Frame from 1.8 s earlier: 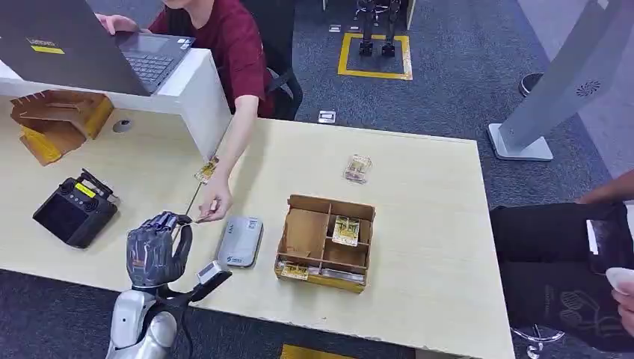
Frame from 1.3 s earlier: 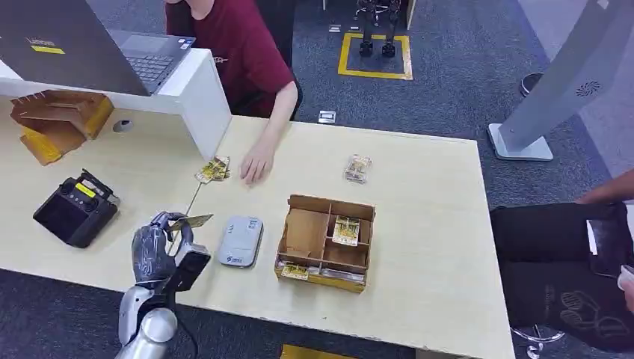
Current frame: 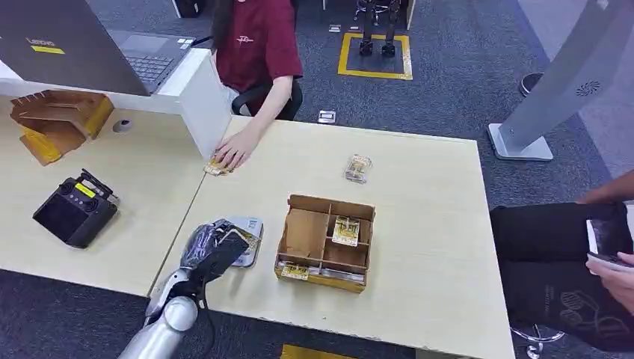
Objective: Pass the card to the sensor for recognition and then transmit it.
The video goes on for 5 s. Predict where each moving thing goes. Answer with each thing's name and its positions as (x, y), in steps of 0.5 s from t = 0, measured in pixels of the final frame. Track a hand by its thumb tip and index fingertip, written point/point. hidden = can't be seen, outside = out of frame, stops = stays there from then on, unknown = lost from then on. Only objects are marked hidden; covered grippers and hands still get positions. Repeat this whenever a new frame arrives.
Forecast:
yellow printed card: (239, 236) (244, 232) (236, 229) (227, 230) (226, 217) (221, 200) (186, 180) (152, 160) (157, 159) (192, 157) (219, 155)
five-fingered robot hand: (231, 233)/(227, 223) (234, 229)/(229, 219) (228, 227)/(226, 217) (222, 229)/(219, 218) (220, 218)/(212, 209) (213, 203)/(201, 196) (180, 185)/(168, 178) (146, 167)/(135, 161) (153, 173)/(141, 162) (202, 206)/(179, 166) (247, 241)/(218, 180)
human hand of person in maroon shirt on the right: (215, 155)/(215, 163) (214, 152)/(216, 163) (214, 151)/(215, 163) (214, 152)/(215, 163) (213, 148)/(213, 162) (209, 144)/(208, 160) (187, 137)/(191, 155) (165, 131)/(174, 151) (175, 150)/(172, 157) (193, 152)/(192, 160) (209, 154)/(207, 163)
human hand holding white device: (618, 255)/(586, 263) (598, 262)/(571, 273) (578, 276)/(556, 289) (578, 276)/(555, 289) (599, 261)/(574, 276) (616, 247)/(590, 263) (600, 247)/(576, 261) (584, 247)/(562, 259) (583, 250)/(564, 266) outside outside

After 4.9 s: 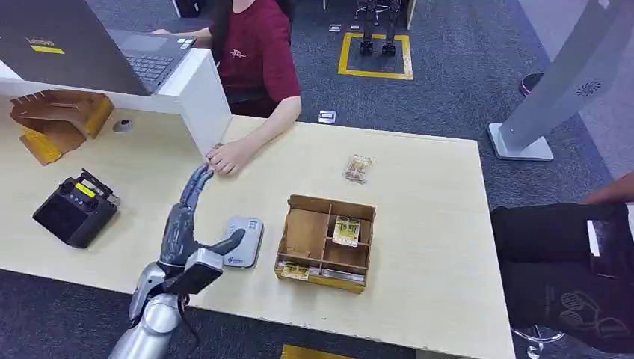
five-fingered robot hand: (242, 232)/(210, 170) (266, 277)/(252, 224) (285, 306)/(287, 262) (290, 308)/(300, 268) (286, 294)/(291, 251) (285, 290)/(288, 245) (288, 295)/(293, 251) (294, 303)/(299, 257) (298, 308)/(304, 260) (298, 300)/(302, 254) (296, 298)/(300, 257)
human hand of person in maroon shirt on the right: (208, 154)/(207, 163) (211, 156)/(208, 166) (213, 156)/(209, 167) (212, 155)/(210, 166) (212, 154)/(210, 165) (212, 153)/(210, 164) (220, 154)/(216, 164) (223, 151)/(217, 161) (224, 149)/(216, 157) (223, 147)/(216, 157) (218, 147)/(211, 157)
human hand of person in maroon shirt on the left: (158, 35)/(149, 34) (154, 37)/(131, 41) (152, 38)/(123, 44) (142, 41)/(124, 45) (141, 40)/(124, 41) (140, 40)/(124, 40) (140, 39)/(124, 40) (140, 38)/(123, 40) (140, 38)/(123, 40) (141, 39)/(123, 42) (142, 41)/(122, 46)
human hand holding white device: outside outside outside (612, 238)/(609, 255) (601, 236)/(601, 254) (599, 235)/(600, 252) (597, 231)/(598, 249) (587, 230)/(588, 247) (577, 229)/(578, 246) (572, 232)/(573, 248) (572, 237)/(572, 250)

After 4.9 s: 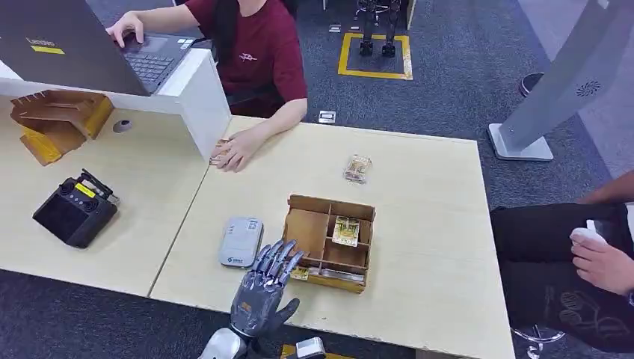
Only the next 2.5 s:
yellow printed card: (294, 272) (294, 272) (288, 277) (280, 262) (236, 210) (191, 157)
five-fingered robot hand: (297, 300)/(301, 254) (292, 289)/(295, 272) (287, 282)/(287, 274) (273, 266)/(273, 257) (230, 214)/(231, 205) (187, 162)/(188, 154)
human hand of person in maroon shirt on the right: (219, 146)/(211, 156) (212, 151)/(213, 162) (211, 152)/(212, 162) (211, 153)/(212, 163) (207, 145)/(208, 157) (203, 137)/(205, 152)
human hand holding white device: (572, 236)/(572, 249) (573, 239)/(574, 252) (579, 240)/(580, 253) outside outside (551, 235)/(547, 247)

